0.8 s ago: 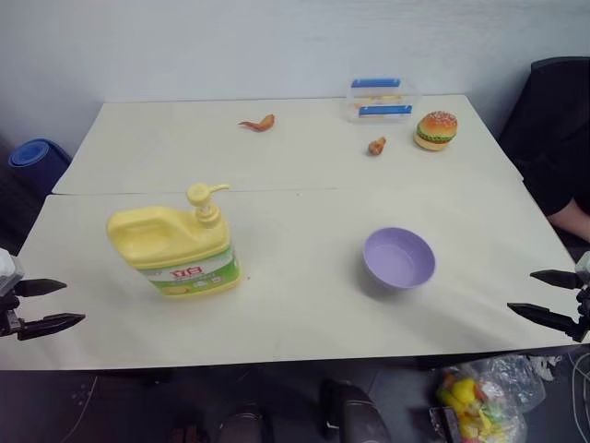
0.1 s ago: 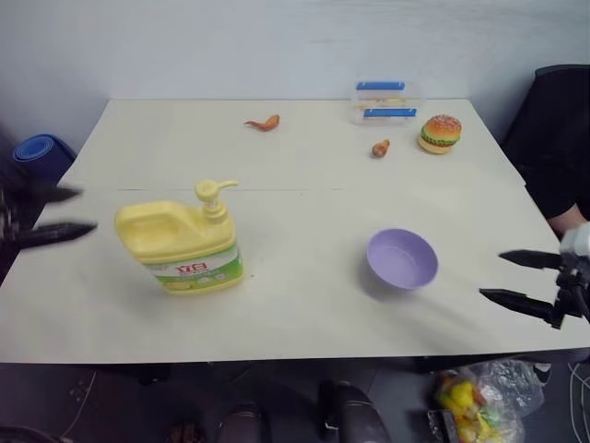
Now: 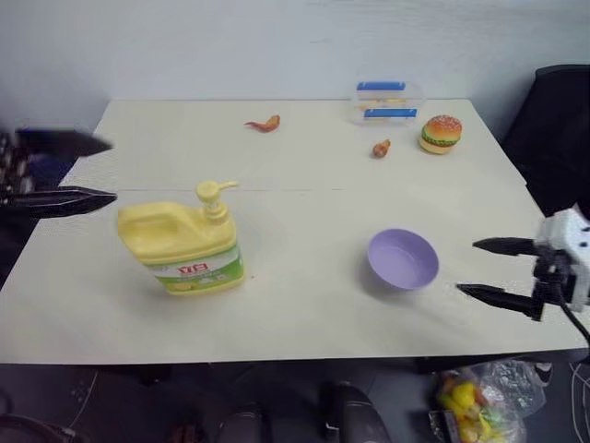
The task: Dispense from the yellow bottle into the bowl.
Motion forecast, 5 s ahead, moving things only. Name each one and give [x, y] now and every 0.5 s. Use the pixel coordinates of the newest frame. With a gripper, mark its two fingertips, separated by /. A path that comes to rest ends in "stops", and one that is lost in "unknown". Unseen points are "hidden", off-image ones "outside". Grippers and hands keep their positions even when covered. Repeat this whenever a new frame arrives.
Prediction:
purple bowl: [402, 259] [402, 259] [402, 257] [376, 224] [322, 197] [277, 190] [268, 187] [262, 188] [261, 189] [286, 205] [336, 239]
left gripper: [113, 146]/[118, 197] [223, 215]/[204, 273] [269, 240]/[241, 301] [240, 168]/[229, 224] [217, 141]/[216, 169] [216, 164]/[216, 168] [217, 174]/[217, 176] [221, 179]/[220, 182] [222, 184]/[221, 188] [217, 156]/[211, 182] [210, 128]/[195, 197]
right gripper: [472, 244]/[455, 285] [410, 265]/[399, 294] [385, 273]/[378, 287] [364, 245]/[358, 255] [319, 221]/[314, 231] [282, 212]/[279, 224] [278, 212]/[276, 225] [275, 213]/[274, 227] [275, 215]/[273, 229] [295, 229]/[293, 242] [336, 262]/[333, 271]

